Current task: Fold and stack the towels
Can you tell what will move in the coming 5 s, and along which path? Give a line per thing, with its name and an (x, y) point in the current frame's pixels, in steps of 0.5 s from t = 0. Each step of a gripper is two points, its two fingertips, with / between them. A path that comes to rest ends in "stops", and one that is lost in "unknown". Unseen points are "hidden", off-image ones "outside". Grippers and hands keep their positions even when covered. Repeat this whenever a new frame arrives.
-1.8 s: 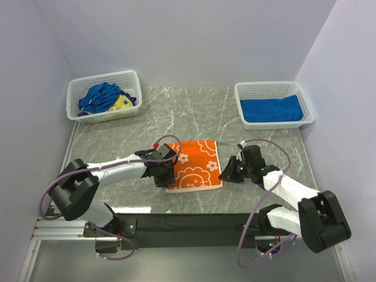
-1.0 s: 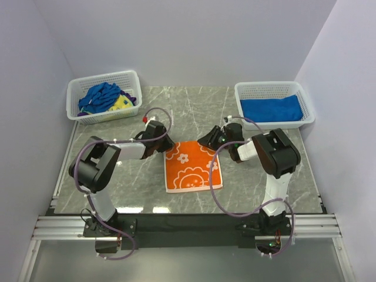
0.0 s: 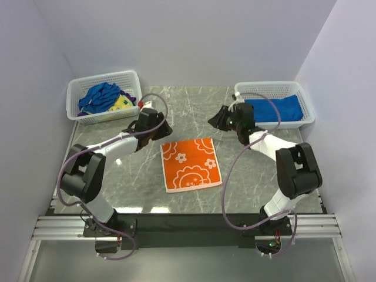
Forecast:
robot's left gripper: (164, 133)/(172, 130) (148, 125)/(167, 126) (143, 133)/(161, 136) (141, 132)/(160, 136) (142, 134)/(161, 138) (152, 140)/(165, 143) (158, 143)/(166, 145) (159, 144)/(166, 146) (163, 145)/(164, 145) (163, 143)/(163, 143) (162, 140)/(162, 140)
robot's right gripper: (209, 121)/(212, 122) (211, 128)/(218, 125) (208, 137)/(212, 133) (207, 141)/(210, 137) (208, 141)/(210, 139) (209, 141)/(209, 141) (209, 141)/(209, 141) (209, 141)/(209, 141) (210, 141)/(210, 141) (210, 140)/(210, 140) (211, 137)/(211, 137)

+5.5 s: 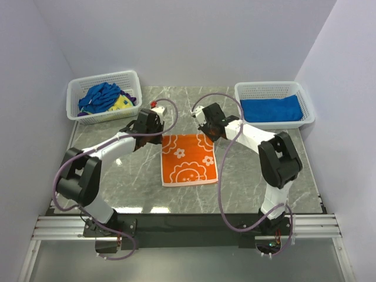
orange flower-patterned towel: (189, 160) (189, 164) (189, 168) (189, 172) (189, 174) (189, 175) (190, 175) (190, 175) (190, 175) (187, 174) (184, 173)
robot's left gripper: (162, 138)/(162, 138) (163, 147)/(163, 147) (161, 156)/(161, 156) (162, 169)/(162, 169) (162, 174)/(162, 174) (161, 178)/(163, 178) (155, 172)/(167, 170) (170, 177)/(171, 177) (167, 185)/(167, 184) (162, 180)/(162, 180) (158, 175)/(159, 175)
robot's right gripper: (213, 136)/(213, 136) (216, 144)/(216, 144) (217, 152)/(217, 152) (217, 161)/(217, 161) (217, 168)/(217, 168) (216, 174)/(217, 173) (210, 169)/(217, 165) (210, 176)/(214, 176) (214, 173)/(217, 173) (206, 156)/(209, 157) (209, 158)/(211, 159)

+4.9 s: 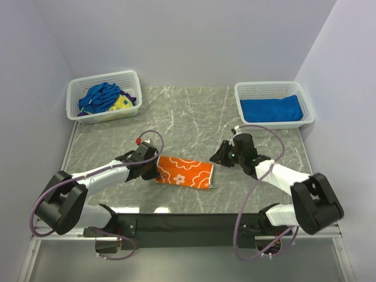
orange flower-patterned towel: (184, 173) (183, 173) (181, 172) (177, 172) (175, 172) (175, 172) (175, 172) (175, 172) (174, 171) stops
robot's left gripper: (159, 176)/(159, 175) (157, 174)/(158, 174) (155, 173)/(156, 172) (150, 172)/(155, 171) (170, 156)/(188, 159) (195, 177)/(207, 184) (197, 179)/(204, 183) (200, 179)/(200, 179) (199, 177)/(199, 177) stops
robot's right gripper: (210, 159)/(212, 160) (203, 182)/(206, 182) (205, 173)/(207, 173) (207, 170)/(209, 171) (217, 158)/(230, 160) (227, 161)/(241, 166) (226, 164)/(239, 169) (218, 165)/(228, 171) (206, 166)/(213, 175) (196, 162)/(200, 172) (193, 162)/(196, 171)

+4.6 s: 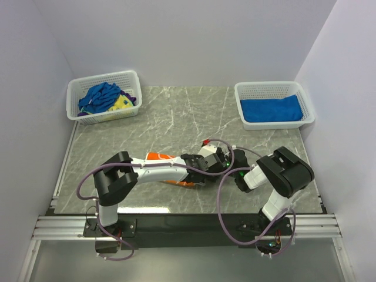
orange flower-patterned towel: (172, 170) (173, 170) (173, 170) (184, 160) (210, 127) (237, 109) (249, 103) (255, 105) (261, 107) (265, 108) (266, 107)
robot's left gripper: (196, 174)/(196, 174) (197, 175)/(197, 175) (194, 174)/(202, 177) (182, 162)/(201, 166) (130, 144)/(151, 141) (122, 148)/(142, 144) (121, 150)/(141, 147) (122, 152)/(141, 148) (122, 153)/(141, 149) (122, 153)/(142, 149) (121, 149)/(141, 145)
robot's right gripper: (194, 162)/(198, 172) (192, 163)/(195, 171) (193, 169)/(193, 169) (203, 154)/(203, 154) (225, 115)/(225, 115) (251, 96)/(251, 96) (269, 94)/(269, 94) (274, 95)/(274, 95) (276, 94)/(276, 94) (274, 99)/(279, 96) (283, 99)/(298, 94)

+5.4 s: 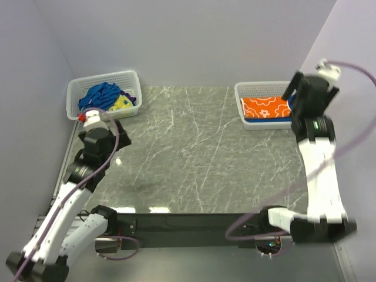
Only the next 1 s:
robot's left gripper: (104, 139)/(125, 131) (80, 150)/(99, 139) (82, 154)/(99, 142)
robot's right gripper: (294, 91)/(315, 100) (279, 133)/(299, 142) (274, 147)/(294, 152)

